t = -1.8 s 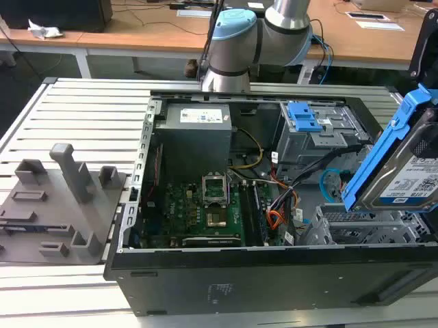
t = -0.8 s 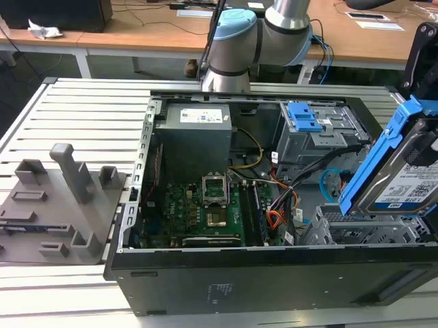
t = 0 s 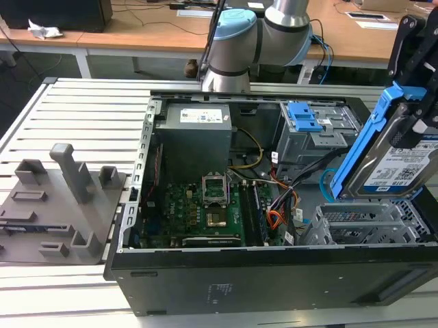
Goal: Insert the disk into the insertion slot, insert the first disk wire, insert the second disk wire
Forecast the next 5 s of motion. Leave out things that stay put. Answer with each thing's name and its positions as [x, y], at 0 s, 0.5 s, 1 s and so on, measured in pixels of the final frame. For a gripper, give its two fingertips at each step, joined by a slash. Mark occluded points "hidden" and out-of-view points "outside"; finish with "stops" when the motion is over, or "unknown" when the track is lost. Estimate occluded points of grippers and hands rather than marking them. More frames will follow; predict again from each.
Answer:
hard disk in blue caddy: [402, 145] [399, 152] [396, 159] [393, 166] [390, 170] [387, 175] [385, 180] [383, 183] [381, 186] [374, 195] [363, 209]
gripper: [388, 127]/[401, 144] [383, 137]/[394, 154] [380, 143]/[392, 160] [377, 149]/[389, 166] [375, 154]/[386, 171] [372, 159]/[383, 176] [369, 164]/[379, 181] [366, 168]/[376, 185] [365, 170]/[375, 187] stops

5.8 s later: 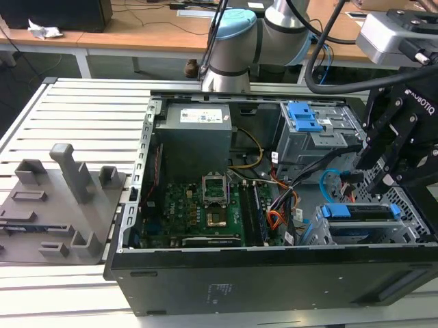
gripper: [363, 169]/[375, 191] [364, 172]/[373, 188] [368, 180]/[368, 180] [371, 180]/[371, 180] [380, 180]/[380, 180] [376, 186]/[376, 186] [371, 192]/[371, 193] [365, 201]/[365, 201] stops

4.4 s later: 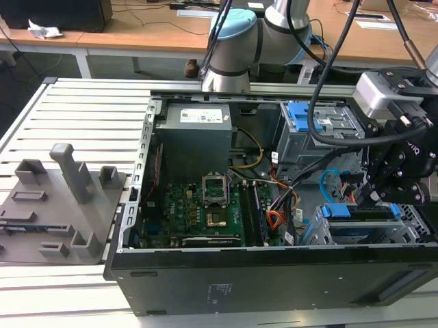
gripper: [364, 202]/[364, 203] [364, 202]/[364, 203] [362, 198]/[366, 207] [360, 193]/[370, 213] [370, 192]/[381, 212] [372, 190]/[383, 210] [375, 186]/[387, 206] [378, 182]/[390, 202] [380, 180]/[392, 200] [384, 174]/[397, 194] [388, 169]/[401, 189]

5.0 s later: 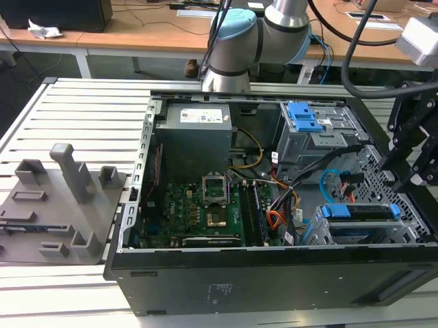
gripper: [388, 169]/[401, 189] [390, 167]/[403, 187] [388, 164]/[401, 184] [384, 157]/[396, 176] [379, 151]/[391, 169] [375, 153]/[387, 170] [370, 156]/[381, 174] [365, 158]/[375, 175] [359, 162]/[368, 179] [352, 168]/[361, 184] [351, 170]/[359, 186]

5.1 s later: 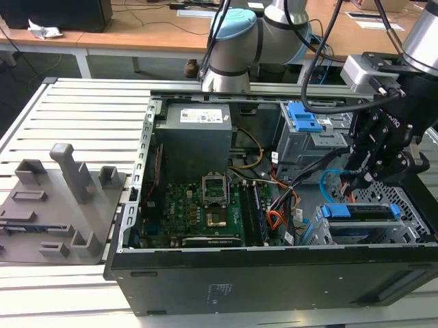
red disk wire with black connector: [350, 183] [351, 184] [352, 184] [352, 185] [353, 185] [355, 188] [358, 191] [361, 194] [364, 197] [365, 199] [366, 200]
gripper: [351, 170]/[359, 186] [354, 177]/[355, 180] [354, 177]/[356, 180] [361, 176]/[363, 179] [361, 177]/[363, 180] [365, 183]/[367, 187] [368, 189]/[370, 192] [370, 192]/[372, 196] [372, 196]/[374, 200] [375, 200]/[377, 204] [375, 202]/[378, 206]

